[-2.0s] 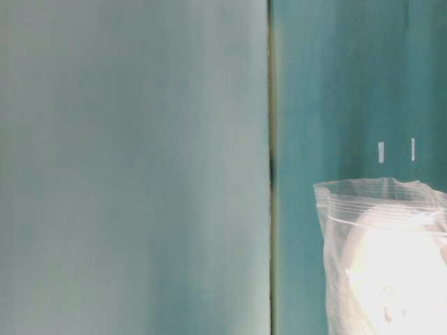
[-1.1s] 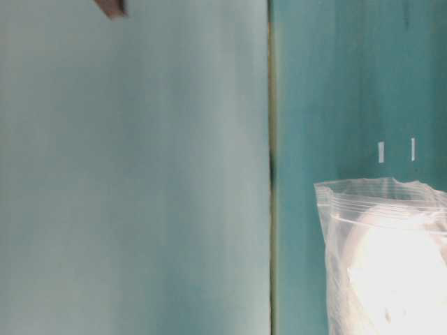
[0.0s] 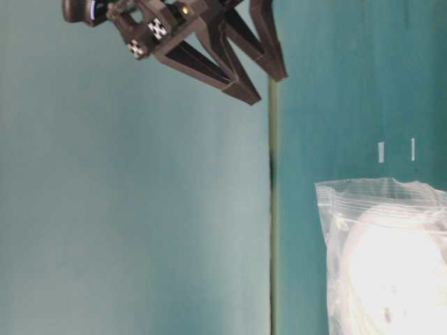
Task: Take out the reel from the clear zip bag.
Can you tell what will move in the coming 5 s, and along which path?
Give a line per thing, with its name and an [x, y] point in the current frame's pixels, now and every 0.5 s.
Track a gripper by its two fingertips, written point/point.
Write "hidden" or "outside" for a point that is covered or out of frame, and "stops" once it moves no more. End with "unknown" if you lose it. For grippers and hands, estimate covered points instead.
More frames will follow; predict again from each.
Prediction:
black robot gripper: [256, 102]/[283, 79] [283, 114]/[307, 88] [282, 116]/[306, 90] [281, 118]/[306, 92] [288, 124]/[312, 97] [322, 141]/[342, 112] [368, 188]/[384, 157] [373, 216]/[388, 185] [378, 228]/[390, 202] [379, 232]/[391, 213] [388, 228]/[394, 221]

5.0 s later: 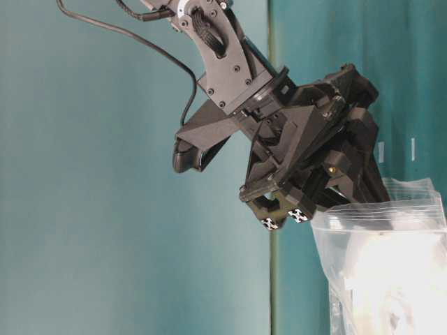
white component reel: [397, 303] [398, 285] [397, 243] [396, 192] [395, 144] [396, 110] [396, 73] [394, 56] [394, 49] [393, 44] [393, 42]
black robot gripper: [388, 228]/[394, 221] [383, 205]/[390, 197] [380, 159]/[385, 152] [375, 105]/[380, 98] [378, 58]/[384, 51] [377, 23]/[384, 17] outside outside outside outside outside

